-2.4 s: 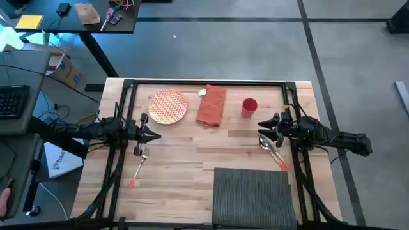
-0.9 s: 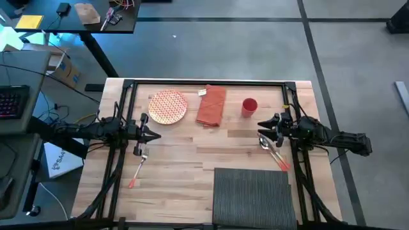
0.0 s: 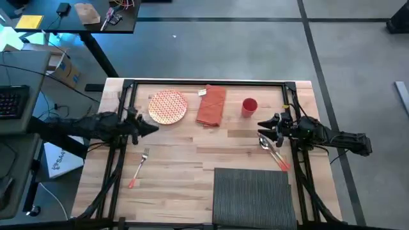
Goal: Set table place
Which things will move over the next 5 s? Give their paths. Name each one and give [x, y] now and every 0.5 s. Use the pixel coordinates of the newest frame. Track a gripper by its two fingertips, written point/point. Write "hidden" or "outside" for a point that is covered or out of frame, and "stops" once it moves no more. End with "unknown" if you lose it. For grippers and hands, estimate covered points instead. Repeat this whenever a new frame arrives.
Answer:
fork with red handle: [139, 168] [139, 168] [139, 168] [139, 170] [140, 172] [147, 168] [166, 154] [184, 140] [196, 131] [200, 128] [203, 127]
left gripper: [158, 128]/[158, 129] [149, 153]/[143, 154] [148, 158]/[139, 156] [146, 161]/[140, 159] [145, 162]/[141, 161] [151, 158]/[149, 158] [169, 145]/[168, 146] [187, 133]/[186, 134] [199, 124]/[199, 126] [202, 123]/[202, 124] [204, 122]/[204, 123]
right gripper: [258, 123]/[258, 131] [258, 123]/[258, 131] [258, 123]/[258, 131] [258, 123]/[258, 131] [258, 123]/[258, 131] [258, 122]/[258, 129] [259, 118]/[258, 123] [260, 114]/[258, 118] [251, 109]/[249, 114] [227, 105]/[225, 113] [207, 105]/[207, 116]

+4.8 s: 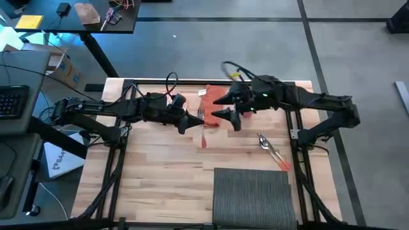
fork with red handle: [203, 127] [203, 128] [203, 128] [218, 133] [253, 154] [265, 158] [269, 155] [271, 153] stops
left gripper: [204, 121]/[204, 123] [204, 122]/[204, 123] [204, 122]/[204, 123] [195, 128]/[197, 133] [190, 137]/[192, 142] [191, 137]/[192, 142] [191, 136]/[193, 141] [191, 137]/[193, 142] [188, 142]/[190, 146] [181, 144]/[182, 149] [179, 142]/[179, 148]
right gripper: [213, 102]/[211, 113] [199, 110]/[201, 121] [197, 113]/[197, 115] [212, 119]/[212, 121] [246, 141]/[245, 143] [257, 148]/[255, 150] [260, 146]/[257, 149] [262, 142]/[257, 147] [246, 133]/[241, 138] [213, 119]/[211, 127] [203, 113]/[202, 118]

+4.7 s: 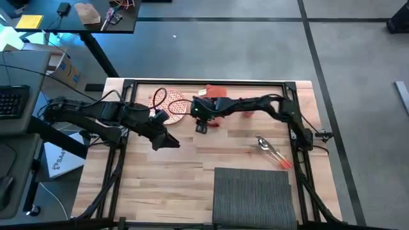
red cloth napkin: [212, 106] [212, 108] [198, 127] [199, 124] [196, 137] [201, 140] [201, 137] [201, 136] [190, 151] [194, 149] [195, 146]
left gripper: [179, 142]/[180, 147] [178, 142]/[179, 148] [173, 118]/[174, 125] [174, 115]/[176, 122] [174, 116]/[176, 123] [174, 117]/[175, 124] [173, 120]/[174, 127] [172, 127]/[172, 135] [168, 124]/[168, 132] stops
right gripper: [204, 114]/[203, 123] [203, 112]/[202, 114] [198, 114]/[197, 116] [201, 106]/[200, 108] [197, 137]/[197, 139] [212, 142]/[211, 146] [209, 147]/[207, 154] [205, 148]/[204, 151] [195, 135]/[195, 137] [199, 129]/[201, 131] [202, 126]/[207, 129]

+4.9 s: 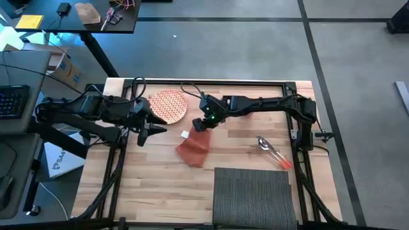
red cloth napkin: [195, 146] [195, 146] [194, 147] [198, 144] [201, 140] [196, 145] [197, 145] [194, 148] [189, 154] [186, 158] [185, 160]
left gripper: [167, 123]/[167, 130] [169, 124]/[169, 131] [170, 123]/[172, 129] [174, 120]/[175, 127] [178, 123]/[179, 130] [184, 126]/[185, 132] [188, 131]/[188, 133] [182, 139]/[182, 140] [169, 156]/[168, 157] [164, 167]/[163, 168] [165, 167]/[163, 168]
right gripper: [201, 127]/[206, 129] [203, 125]/[209, 128] [204, 125]/[208, 128] [200, 126]/[201, 128] [195, 127]/[195, 129] [194, 129]/[195, 131] [195, 129]/[196, 131] [198, 132]/[199, 135] [199, 136]/[204, 142] [196, 135]/[203, 141] [195, 138]/[201, 143]

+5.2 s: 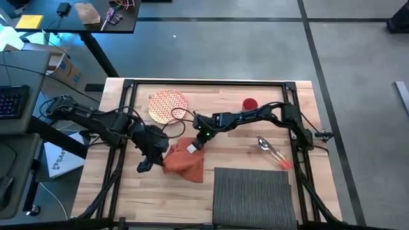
red cloth napkin: [185, 160] [199, 142] [204, 145] [203, 147] [204, 147] [204, 147] [204, 147] [204, 149] [198, 150] [199, 151] [192, 151]
left gripper: [165, 165]/[164, 166] [164, 131]/[164, 132] [160, 132]/[160, 133] [156, 128]/[156, 133] [168, 130]/[168, 137] [183, 132]/[183, 141] [194, 134]/[194, 140] [192, 141]/[191, 143] [179, 148]/[178, 150] [167, 158]/[166, 159] [151, 166]/[150, 167]
right gripper: [196, 141]/[201, 145] [221, 145]/[223, 148] [233, 152]/[234, 155] [235, 156]/[238, 161] [235, 154]/[240, 159] [234, 151]/[241, 156] [233, 149]/[240, 154] [231, 148]/[238, 152] [226, 143]/[233, 148] [219, 140]/[224, 145] [221, 141]/[224, 144]

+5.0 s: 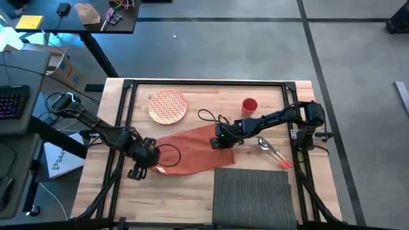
left gripper: [151, 166]/[150, 167] [146, 171]/[141, 177] [158, 178]/[151, 184] [160, 180]/[155, 185] [157, 179]/[155, 181] [157, 177]/[155, 179] [155, 176]/[153, 178] [153, 173]/[151, 175] [160, 172]/[156, 176] [159, 165]/[156, 169] [158, 159]/[156, 161]
right gripper: [221, 141]/[224, 144] [225, 141]/[228, 145] [226, 142]/[230, 146] [226, 143]/[230, 147] [226, 143]/[230, 147] [226, 143]/[230, 147] [226, 143]/[229, 147] [225, 146]/[229, 150] [226, 149]/[231, 152] [225, 148]/[230, 151] [224, 146]/[229, 149]

